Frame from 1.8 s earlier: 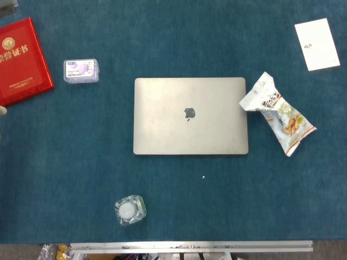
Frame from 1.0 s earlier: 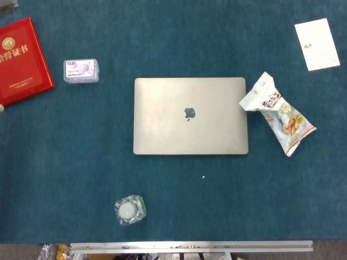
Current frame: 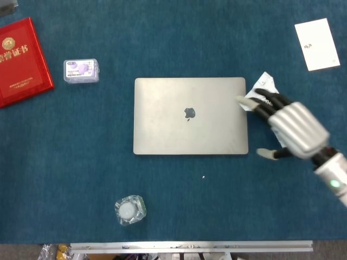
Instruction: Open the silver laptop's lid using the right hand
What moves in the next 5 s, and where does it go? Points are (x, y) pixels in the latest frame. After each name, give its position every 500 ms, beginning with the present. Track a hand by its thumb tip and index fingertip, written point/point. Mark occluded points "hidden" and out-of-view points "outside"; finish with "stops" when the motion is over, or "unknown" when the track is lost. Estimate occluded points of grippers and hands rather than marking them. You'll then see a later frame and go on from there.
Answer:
silver laptop: (190, 116) (190, 116) (190, 116) (190, 116) (190, 116) (190, 116) (189, 113) (187, 107) (187, 104) (188, 102) (188, 101)
left robot hand: outside outside (0, 134)/(1, 109) (0, 135)/(2, 110) (0, 135)/(2, 110) (0, 135)/(2, 110) (0, 134)/(3, 109) (0, 134)/(1, 109) (1, 135)/(6, 117) (8, 137)/(16, 126) (42, 145)/(53, 135)
right robot hand: (258, 151)/(237, 99) (219, 147)/(192, 99) (201, 153)/(171, 110) (191, 159)/(158, 120) (190, 158)/(157, 121) (190, 157)/(157, 119) (187, 153)/(156, 116) (181, 145)/(153, 113) (182, 136)/(153, 103) (183, 129)/(154, 95) (183, 126)/(153, 92)

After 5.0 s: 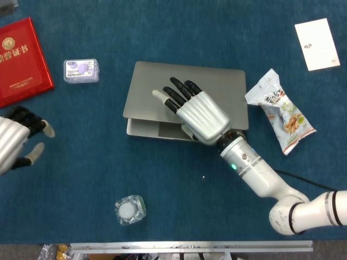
silver laptop: (188, 101) (188, 101) (188, 100) (188, 100) (188, 100) (188, 99) (189, 98) (189, 98) (189, 98) (189, 92) (190, 83)
left robot hand: (42, 145)/(53, 135) (70, 152)/(83, 143) (94, 157)/(108, 149) (108, 157)/(124, 147) (116, 156)/(136, 142) (121, 155)/(143, 138) (121, 157)/(143, 140) (120, 158)/(143, 142) stops
right robot hand: (183, 126)/(153, 92) (182, 123)/(153, 88) (182, 120)/(152, 85) (182, 119)/(153, 84) (182, 118)/(153, 82) (183, 116)/(154, 81) (185, 112)/(157, 76) (190, 105)/(164, 66) (202, 86)/(180, 43) (217, 60)/(200, 16) (233, 37)/(221, 0)

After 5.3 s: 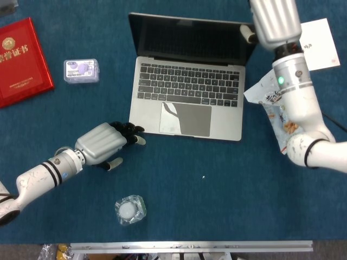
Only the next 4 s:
silver laptop: (190, 77) (192, 72) stops
left robot hand: (121, 159)/(144, 143) (122, 159)/(144, 143) (120, 158)/(142, 141) (107, 147)/(129, 127) (85, 125)/(104, 100) (43, 117)/(56, 86) (14, 114)/(22, 80) outside outside
right robot hand: (243, 27)/(234, 0) (253, 17)/(249, 0) (251, 20)/(247, 0) (259, 40)/(255, 0) (302, 60)/(303, 0) outside outside outside outside

